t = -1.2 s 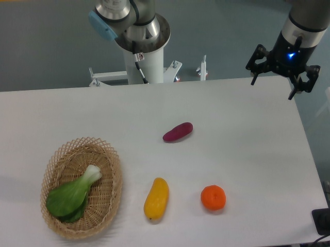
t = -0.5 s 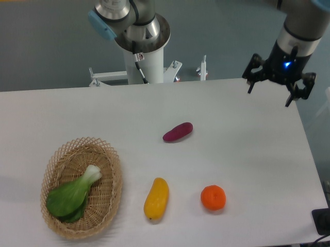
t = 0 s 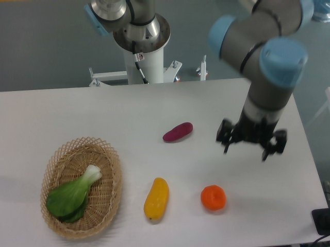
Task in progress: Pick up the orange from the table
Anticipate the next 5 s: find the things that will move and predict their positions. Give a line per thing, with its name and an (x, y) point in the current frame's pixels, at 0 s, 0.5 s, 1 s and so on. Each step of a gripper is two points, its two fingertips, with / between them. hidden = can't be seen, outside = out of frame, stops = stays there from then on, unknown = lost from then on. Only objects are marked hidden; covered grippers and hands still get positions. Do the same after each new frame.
orange: (213, 198) (213, 198) (213, 198) (213, 198) (213, 198) (214, 199) (219, 199) (221, 190) (211, 167) (201, 150) (194, 140)
gripper: (260, 160)/(225, 154) (240, 200)/(209, 192) (231, 197)/(202, 185) (230, 201)/(203, 189) (229, 203)/(202, 191) (223, 202)/(206, 194) (226, 203)/(209, 196) (234, 194)/(213, 188) (227, 173)/(202, 168) (205, 143)/(181, 137) (206, 143)/(183, 137)

